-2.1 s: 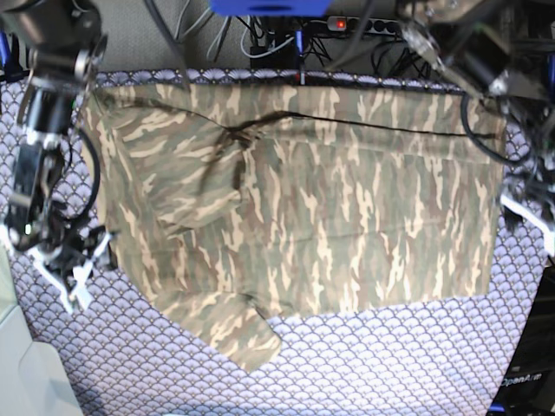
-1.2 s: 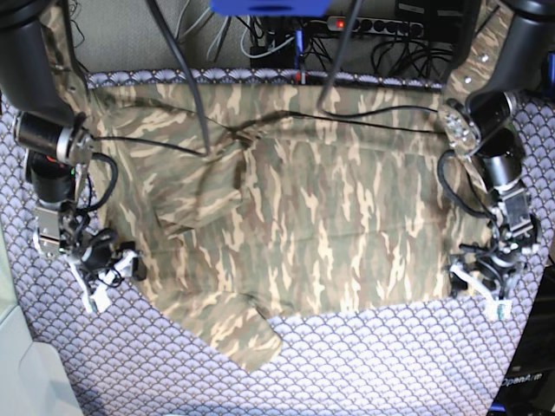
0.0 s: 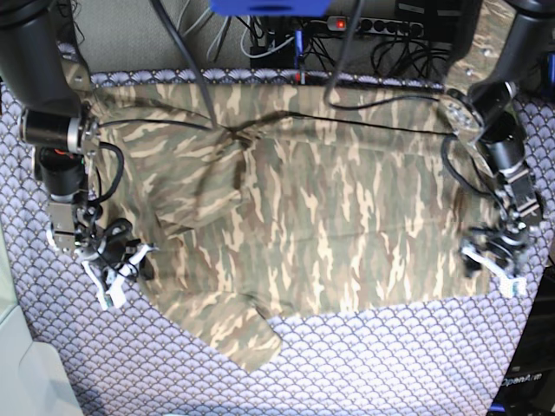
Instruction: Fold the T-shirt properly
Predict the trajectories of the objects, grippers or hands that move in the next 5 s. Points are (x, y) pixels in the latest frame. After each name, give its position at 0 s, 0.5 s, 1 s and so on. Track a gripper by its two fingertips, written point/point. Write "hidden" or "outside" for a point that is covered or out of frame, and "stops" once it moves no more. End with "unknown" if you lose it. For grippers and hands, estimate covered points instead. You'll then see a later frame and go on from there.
camouflage T-shirt: (290, 206) (290, 206) (290, 206) (290, 206) (290, 206) (290, 206) (289, 202) (288, 182) (286, 163) (285, 155) (285, 149)
robot's left gripper: (494, 273)/(467, 277) (509, 278)/(483, 287) (497, 266)/(472, 276) (494, 261)/(469, 271) (485, 259)/(464, 268) (481, 259)/(480, 260) (478, 258)/(477, 258) (492, 243)/(490, 243) (504, 204)/(503, 204) (501, 189)/(499, 189) (502, 186)/(501, 186)
robot's right gripper: (155, 269)/(150, 270) (154, 269)/(151, 269) (154, 268)/(151, 269) (154, 268)/(151, 269) (154, 268)/(152, 269) (154, 268)/(151, 269) (145, 242)/(143, 243) (116, 239)/(114, 240) (98, 201)/(96, 202) (103, 159)/(101, 160) (106, 140)/(104, 140)

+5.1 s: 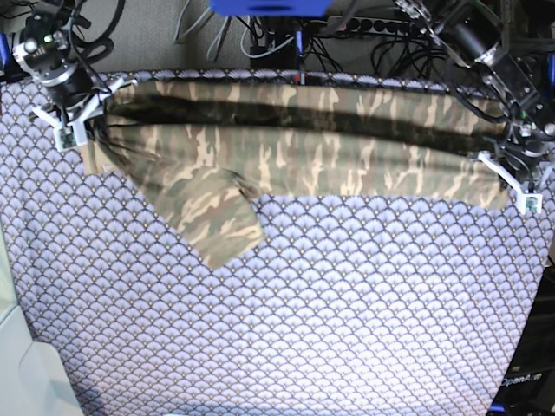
camouflage T-shirt: (284, 148) (282, 143) (279, 138) (277, 135) stops
robot's left gripper: (505, 183)/(504, 183) (508, 167)/(507, 167) (497, 144)/(495, 144) (509, 144)/(485, 143) (514, 144)/(482, 143) (517, 137)/(485, 139) (519, 134)/(487, 137) (524, 126)/(493, 131) stops
robot's right gripper: (107, 138)/(105, 138) (85, 134)/(83, 135) (96, 114)/(94, 115) (100, 103)/(85, 105) (87, 99)/(58, 105) (38, 122)/(8, 124) (145, 206)/(113, 229) (199, 207)/(172, 223) (219, 218)/(191, 233) (224, 230)/(198, 241) (224, 222)/(207, 229)

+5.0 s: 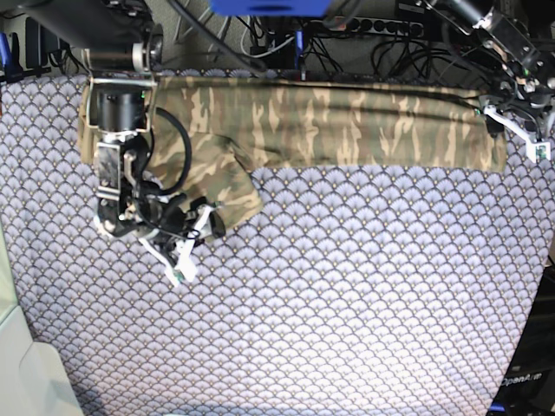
camouflage T-shirt: (277, 132) (277, 131) (283, 128) (285, 126) (286, 125) stops
robot's right gripper: (224, 222)/(207, 229) (214, 212)/(212, 213) (177, 204)/(175, 205) (173, 159)/(171, 160) (166, 118)/(165, 119) (124, 130)/(122, 131) (142, 114)/(140, 115) (128, 113)/(127, 113) (128, 106)/(126, 106) (120, 104)/(118, 104) (132, 98)/(103, 105)

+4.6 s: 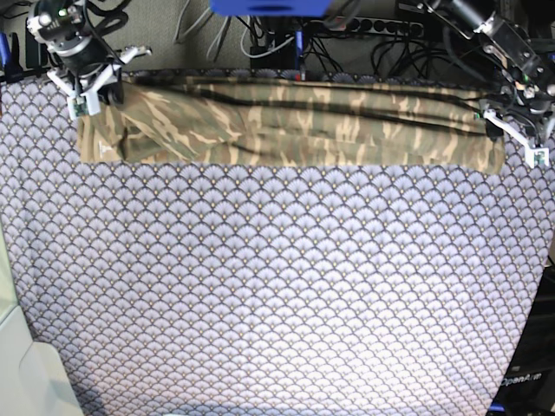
camouflage T-shirt: (290, 123) (290, 123) (290, 123) (290, 124) (290, 125) (290, 127) (289, 126) (281, 125) (267, 125) (261, 126) (249, 127)
robot's left gripper: (524, 132)/(493, 135) (525, 131)/(493, 135) (527, 130)/(492, 134) (536, 136)/(500, 140) (514, 138)/(479, 144) (498, 137)/(468, 146) (480, 142)/(476, 143) (464, 136)/(460, 136) (419, 153)/(415, 151) (422, 158)/(417, 156) (324, 178)/(319, 175)
robot's right gripper: (123, 98)/(116, 100) (130, 100)/(102, 107) (111, 113)/(83, 118) (115, 117)/(88, 121) (115, 117)/(89, 121) (116, 118)/(89, 122) stops

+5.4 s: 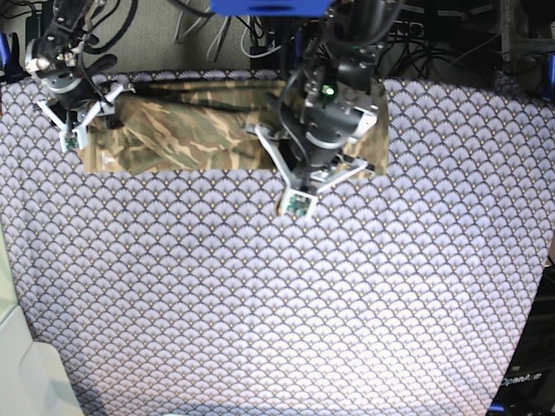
camouflage T-shirt: (239, 127) (231, 127) (228, 127) stops
robot's left gripper: (285, 177)/(280, 175) (255, 160)/(250, 160) (239, 153)/(234, 153) (243, 164)/(218, 160) (249, 167)/(219, 162) (307, 152)/(307, 152) (339, 147)/(339, 147) stops
robot's right gripper: (114, 122)/(91, 125) (114, 122)/(91, 125) (114, 122)/(91, 126) (113, 124)/(91, 128) (113, 126)/(91, 129) (113, 126)/(91, 129) (107, 124)/(84, 128) (83, 132)/(60, 135) (92, 140)/(69, 141) (86, 142)/(66, 139) (110, 139)/(90, 139)

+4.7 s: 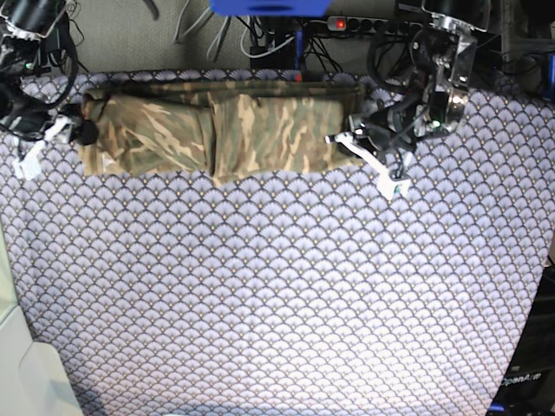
camouflage T-shirt: (225, 128) (225, 128) (226, 128) (226, 128) (239, 136) (258, 139) (277, 136) (296, 130) (302, 130) stops
robot's left gripper: (342, 145)/(342, 145) (342, 145)/(342, 145) (343, 145)/(342, 145) (343, 144)/(342, 144) (343, 144)/(342, 144) (343, 145)/(342, 145) (344, 140)/(343, 140) (358, 131)/(357, 131) (399, 126)/(399, 126) (399, 122)/(398, 122) (406, 113)/(406, 113)
robot's right gripper: (96, 138)/(75, 138) (115, 135)/(95, 135) (129, 132)/(116, 132) (122, 133)/(120, 134) (167, 147)/(165, 148) (214, 169)/(212, 170) (266, 151)/(264, 154) (298, 137)/(296, 140) (322, 135)/(320, 137) (327, 123)/(313, 142) (346, 112)/(330, 146)

